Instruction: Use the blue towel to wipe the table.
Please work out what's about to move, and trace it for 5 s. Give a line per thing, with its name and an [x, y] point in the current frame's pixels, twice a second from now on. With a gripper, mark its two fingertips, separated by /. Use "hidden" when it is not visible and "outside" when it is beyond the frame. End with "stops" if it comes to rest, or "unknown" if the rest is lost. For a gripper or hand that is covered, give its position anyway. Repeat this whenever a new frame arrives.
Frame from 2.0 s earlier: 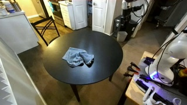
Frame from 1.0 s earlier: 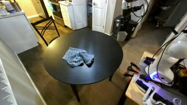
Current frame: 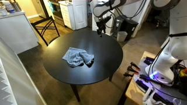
blue towel: [78, 57] [78, 57] [78, 57] [78, 57] [78, 57] [78, 57] [78, 57] [78, 57] [82, 52] [86, 47] [92, 44]
gripper: [105, 33]/[102, 37] [100, 36]/[97, 39] [100, 36]/[97, 40] [94, 46]/[91, 51] [88, 50]/[85, 56] [86, 51]/[83, 56] [84, 54]/[83, 56] [84, 55]/[84, 56] [87, 50]/[87, 50] [93, 43]/[92, 44] [97, 42]/[96, 42]

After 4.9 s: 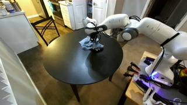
blue towel: [91, 44] [100, 44] [102, 43] [101, 43] [103, 43] [98, 46] [98, 48] [95, 54] [91, 61] [88, 63] [87, 59]
gripper: [96, 42]/[95, 42] [105, 42]/[104, 42] [108, 41]/[108, 41] [105, 41]/[104, 42] [106, 41]/[106, 41] [100, 45]/[99, 45] [100, 47]/[100, 48] [96, 51]/[96, 52] [91, 63]/[91, 64] [87, 69]/[86, 70] [86, 59]/[86, 60]

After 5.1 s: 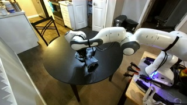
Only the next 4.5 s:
blue towel: [87, 57] [88, 48] [93, 43] [93, 44] [93, 45] [88, 51] [82, 58] stops
gripper: [87, 57]/[86, 58] [92, 46]/[92, 46] [99, 41]/[98, 41] [102, 40]/[102, 40] [96, 44]/[95, 44] [87, 51]/[86, 51] [81, 59]/[81, 60] [82, 63]/[82, 64] [84, 58]/[82, 60] [85, 51]/[82, 56]

